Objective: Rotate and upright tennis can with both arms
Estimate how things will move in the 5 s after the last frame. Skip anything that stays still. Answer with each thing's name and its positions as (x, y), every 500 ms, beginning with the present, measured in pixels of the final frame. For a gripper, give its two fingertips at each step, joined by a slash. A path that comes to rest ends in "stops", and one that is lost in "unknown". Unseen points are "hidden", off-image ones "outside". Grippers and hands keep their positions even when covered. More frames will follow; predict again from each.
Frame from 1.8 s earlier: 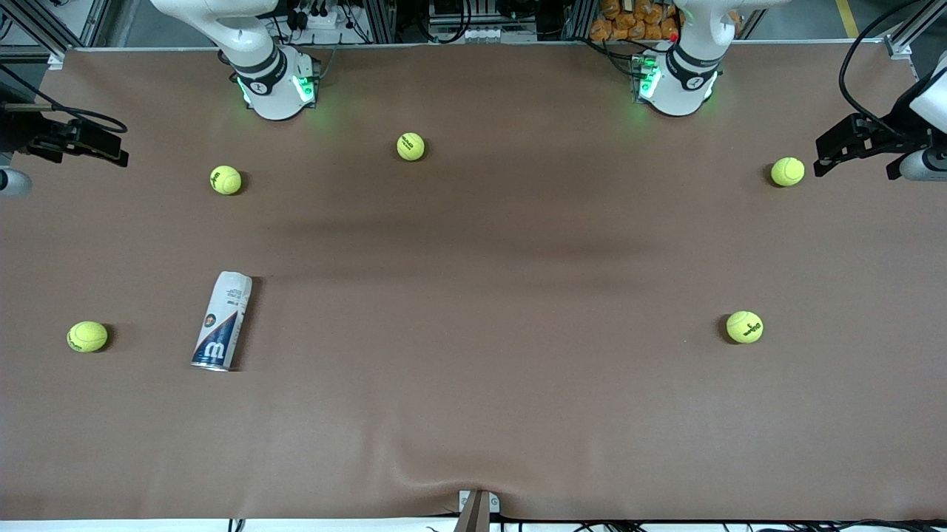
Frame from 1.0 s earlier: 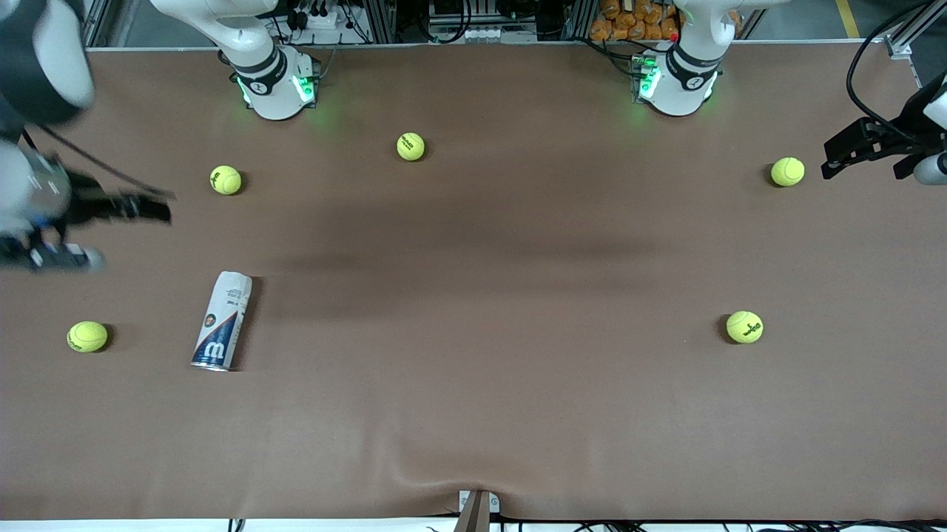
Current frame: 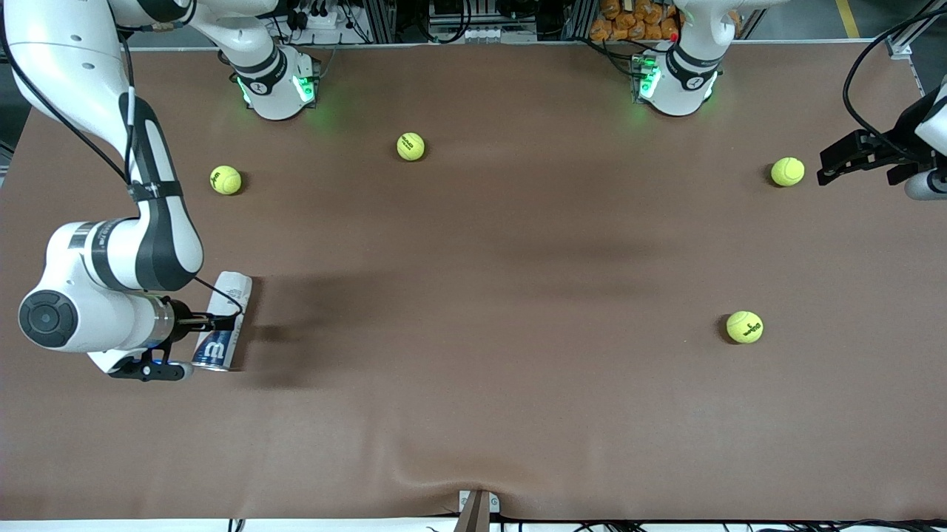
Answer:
white and blue tennis can: (222, 321) (222, 321) (232, 322) (297, 333) (357, 334) (408, 313) (458, 293) (466, 290) stops
robot's right gripper: (185, 321)/(229, 323) (189, 333)/(229, 337) (204, 321)/(240, 323) (226, 337)/(250, 329) (365, 328)/(381, 310) (453, 309)/(454, 289) (469, 305)/(465, 278) (469, 299)/(467, 266) (430, 274)/(439, 236) (266, 320)/(303, 283) (154, 281)/(215, 264)

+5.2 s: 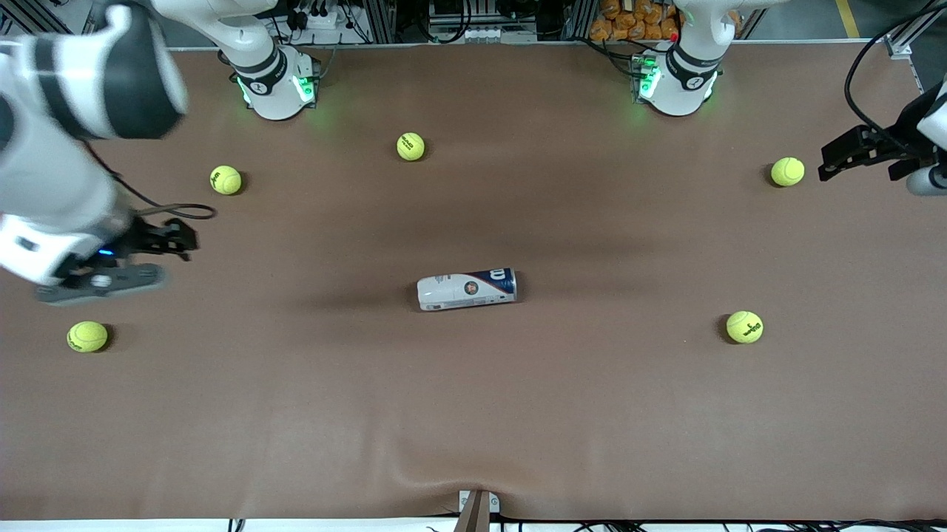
robot's left gripper: (823, 177)/(888, 175) (832, 169)/(899, 168) (829, 171)/(896, 170) (826, 169)/(893, 168) (806, 181)/(868, 182) (714, 244)/(757, 249) (589, 299)/(619, 298) (532, 311)/(549, 299) (519, 296)/(529, 287) (501, 291)/(508, 285) (494, 293)/(496, 292)
robot's right gripper: (122, 268)/(187, 256) (57, 235)/(121, 232) (49, 195)/(113, 195) (49, 202)/(110, 201) (39, 204)/(101, 203) (34, 203)/(96, 203) stops

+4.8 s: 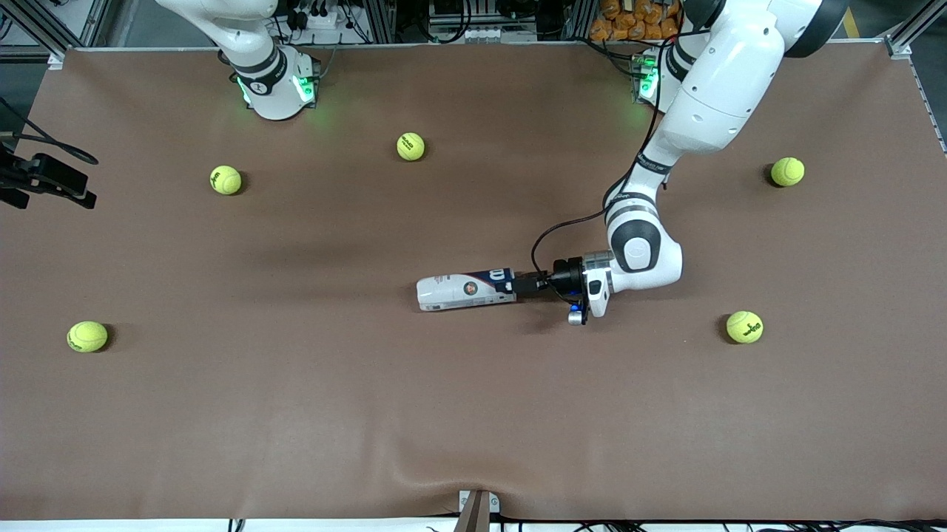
white and blue tennis can: (466, 290) (468, 302) (489, 300) (492, 282) (487, 272) (480, 270) stops
robot's left gripper: (495, 288)/(499, 285) (502, 306)/(502, 305) (516, 305)/(517, 305) (494, 279)/(496, 278) (478, 263)/(481, 263) (467, 261)/(478, 260) (448, 263)/(492, 261) (485, 267)/(536, 260) (641, 254)/(699, 238) (737, 230)/(800, 220) (815, 222)/(883, 216)

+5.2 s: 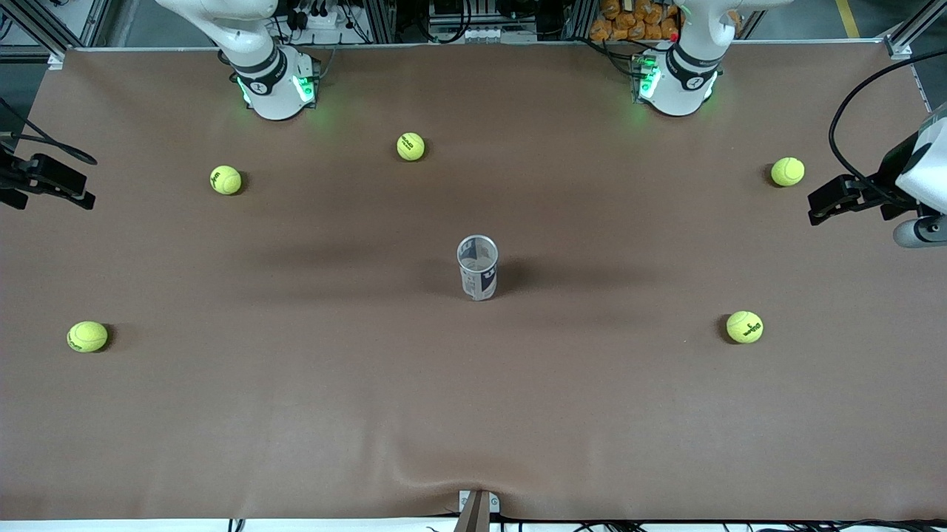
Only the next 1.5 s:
robot's left gripper: (814, 219)/(880, 214) (809, 205)/(870, 200) (803, 199)/(864, 195) (810, 199)/(874, 195)

